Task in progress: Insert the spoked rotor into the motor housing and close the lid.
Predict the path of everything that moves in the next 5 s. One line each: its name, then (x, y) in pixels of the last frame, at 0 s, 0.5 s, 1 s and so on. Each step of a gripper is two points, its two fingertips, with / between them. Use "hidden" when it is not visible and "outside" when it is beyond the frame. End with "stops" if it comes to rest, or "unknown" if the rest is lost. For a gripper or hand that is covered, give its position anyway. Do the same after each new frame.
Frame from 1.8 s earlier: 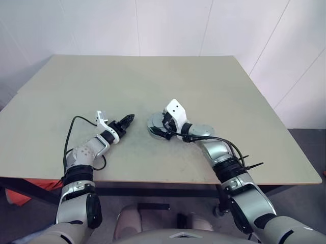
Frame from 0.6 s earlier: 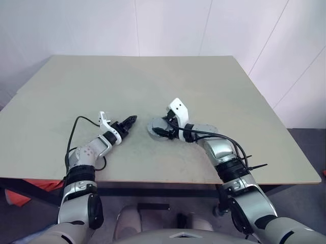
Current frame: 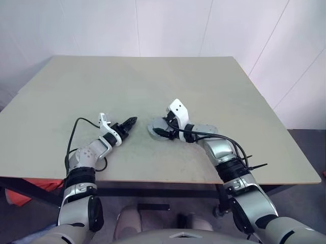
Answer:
gray round lid: (159, 127) (159, 127) (160, 127) (161, 127) (164, 128) (167, 130) stops
gray motor housing: (159, 130) (159, 130) (160, 131) (161, 131) (164, 132) (167, 134) stops
right gripper: (152, 129)/(162, 117) (152, 129)/(162, 117) (153, 129)/(163, 118) (154, 130)/(163, 118) (158, 131)/(167, 120) (161, 131)/(170, 121) stops

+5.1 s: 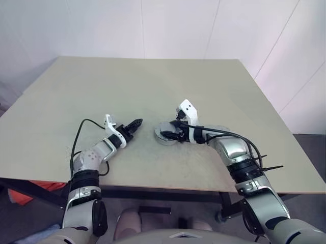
left gripper: (143, 119)/(140, 124) (143, 119)/(140, 124) (143, 119)/(140, 124) (143, 119)/(141, 124) (146, 119)/(143, 123) (156, 116)/(154, 121) (160, 122)/(157, 126) (163, 123)/(160, 127) (163, 123)/(160, 127) (161, 120)/(158, 125) (158, 118)/(155, 123)
right gripper: (160, 132)/(169, 122) (160, 133)/(169, 122) (159, 133)/(168, 122) (159, 134)/(168, 121) (159, 134)/(168, 122) (159, 134)/(169, 122) (159, 134)/(169, 122) (166, 111)/(178, 107) (179, 123)/(189, 130) (175, 126)/(185, 136) (170, 122)/(178, 132)

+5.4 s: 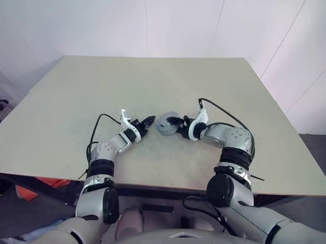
gray round lid: (168, 121) (161, 95) (149, 88) (145, 93) (144, 95) (111, 110) (90, 112) (80, 113) (79, 113) (77, 114) (77, 114)
gray motor housing: (168, 125) (161, 99) (149, 92) (145, 97) (145, 99) (111, 113) (91, 115) (81, 116) (80, 116) (78, 118) (78, 118)
left gripper: (155, 116)/(152, 121) (140, 106)/(140, 112) (137, 92)/(140, 105) (141, 85)/(143, 99) (142, 85)/(142, 98) (106, 103)/(109, 112) (82, 101)/(85, 112) (55, 92)/(61, 107) (112, 99)/(106, 102) (162, 114)/(149, 106) (167, 119)/(153, 110)
right gripper: (166, 119)/(173, 130) (160, 92)/(165, 105) (148, 86)/(154, 99) (144, 91)/(150, 104) (143, 91)/(151, 105) (162, 90)/(171, 102) (159, 92)/(168, 105) (155, 94)/(166, 107) (175, 92)/(190, 93) (192, 99)/(208, 89) (193, 106)/(209, 96)

